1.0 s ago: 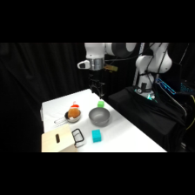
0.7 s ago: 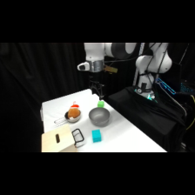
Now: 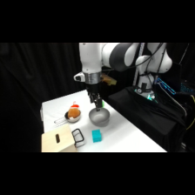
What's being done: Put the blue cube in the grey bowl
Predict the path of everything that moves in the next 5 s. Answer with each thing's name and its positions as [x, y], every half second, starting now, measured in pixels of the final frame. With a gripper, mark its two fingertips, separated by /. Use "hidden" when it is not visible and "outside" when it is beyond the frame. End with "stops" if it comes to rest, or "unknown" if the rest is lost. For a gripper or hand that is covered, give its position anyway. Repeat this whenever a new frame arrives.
blue cube: [97, 136] [97, 136] [97, 136] [97, 136] [97, 136] [97, 136] [96, 136] [96, 136] [98, 131] [98, 122] [99, 112]
gripper: [92, 102]/[98, 110] [93, 109]/[97, 118] [96, 118]/[100, 130] [96, 125]/[99, 136] [96, 128]/[99, 140] [95, 129]/[97, 141] [96, 131]/[98, 142] [96, 134]/[97, 141] [97, 130]/[99, 137] [98, 121]/[100, 128] [99, 111]/[100, 117]

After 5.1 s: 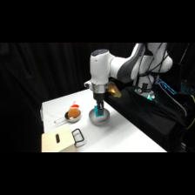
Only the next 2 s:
blue cube: [99, 111] [99, 107] [100, 109] [100, 111] [101, 116]
gripper: [99, 110]/[100, 115] [99, 106]/[100, 110] [100, 108]/[100, 112] [100, 110]/[100, 115] [99, 108]/[100, 115]

